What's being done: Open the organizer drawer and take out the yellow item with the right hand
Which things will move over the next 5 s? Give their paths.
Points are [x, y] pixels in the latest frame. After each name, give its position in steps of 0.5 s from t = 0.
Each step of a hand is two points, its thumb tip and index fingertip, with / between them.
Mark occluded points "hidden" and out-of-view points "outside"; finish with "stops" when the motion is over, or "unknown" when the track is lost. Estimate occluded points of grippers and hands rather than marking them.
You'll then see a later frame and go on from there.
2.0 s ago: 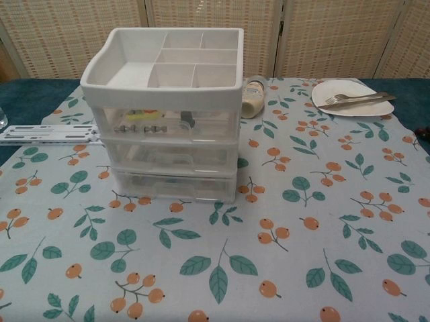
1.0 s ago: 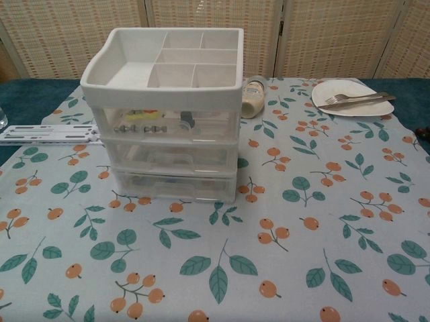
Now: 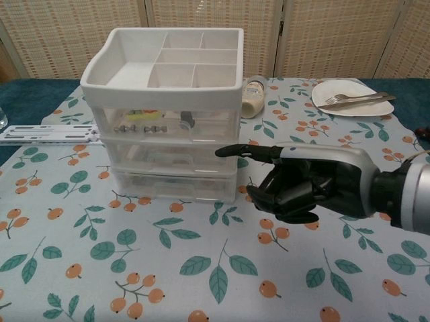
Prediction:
white plastic organizer: [167, 111] [167, 111] [167, 111] [159, 113] stops
clear plastic drawer: [169, 118] [169, 118] [169, 118] [158, 119] [154, 125] stops
yellow wrapped item: [142, 113] [142, 113] [142, 113] [133, 112] [130, 116] stops
small silver metal beads: [140, 129] [140, 129] [140, 129] [126, 127] [121, 133] stops
black and silver robot hand: [249, 188]/[217, 153] [183, 170]/[161, 142] [162, 163]/[146, 138] [140, 162]/[128, 135] [139, 173]/[122, 147] [142, 186]/[121, 157] [168, 191]/[135, 153] [219, 175]/[174, 127] [242, 154]/[197, 107] [226, 151]/[188, 110] [214, 160]/[177, 123]

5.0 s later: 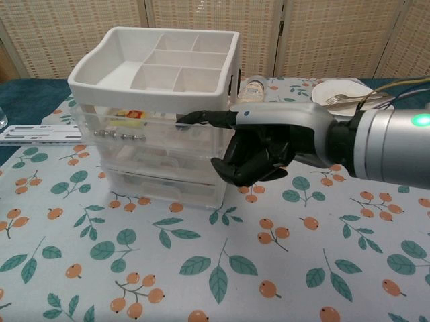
clear plastic drawer: [152, 127] [147, 134] [135, 159] [138, 152] [140, 146] [140, 146] [140, 146] [131, 160] [130, 164] stops
yellow wrapped item: [129, 119] [124, 124] [107, 153] [111, 144] [115, 137] [115, 137] [115, 137] [104, 152] [102, 158] stops
small silver metal beads: [120, 135] [114, 142] [98, 176] [102, 165] [104, 162] [103, 164] [103, 164] [92, 181] [88, 188] stops
black and silver robot hand: [214, 160]/[177, 123] [212, 170]/[171, 131] [217, 191]/[168, 171] [224, 188]/[171, 172] [240, 165]/[187, 142] [229, 169]/[180, 136] [205, 181]/[158, 149] [196, 209]/[143, 172] [214, 188]/[157, 150] [202, 103]/[143, 66] [164, 106]/[110, 78]

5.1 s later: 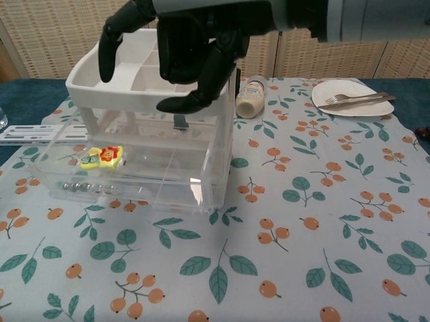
yellow wrapped item: [102, 158] [102, 158] [102, 158] [102, 158] [101, 158] [101, 159] [101, 162] [108, 164] [104, 159] [96, 146] [103, 103]
black and silver robot hand: [159, 107]/[105, 79] [134, 132]/[75, 108] [133, 148]/[81, 129] [133, 158]/[87, 143] [132, 165]/[86, 153] [134, 165]/[89, 155] [132, 167]/[91, 159] [125, 166]/[101, 160] [114, 158]/[98, 156] [106, 144]/[88, 141] [115, 103]/[93, 96]

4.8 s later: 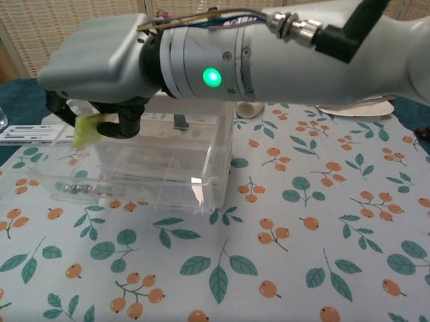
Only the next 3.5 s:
yellow wrapped item: [88, 130] [133, 50] [274, 31] [307, 116] [297, 165] [292, 173] stops
black and silver robot hand: [99, 128]/[77, 123] [147, 52]/[124, 42] [290, 30]/[270, 24] [320, 116]/[303, 111] [312, 157]/[295, 153] [322, 140]/[285, 114] outside outside

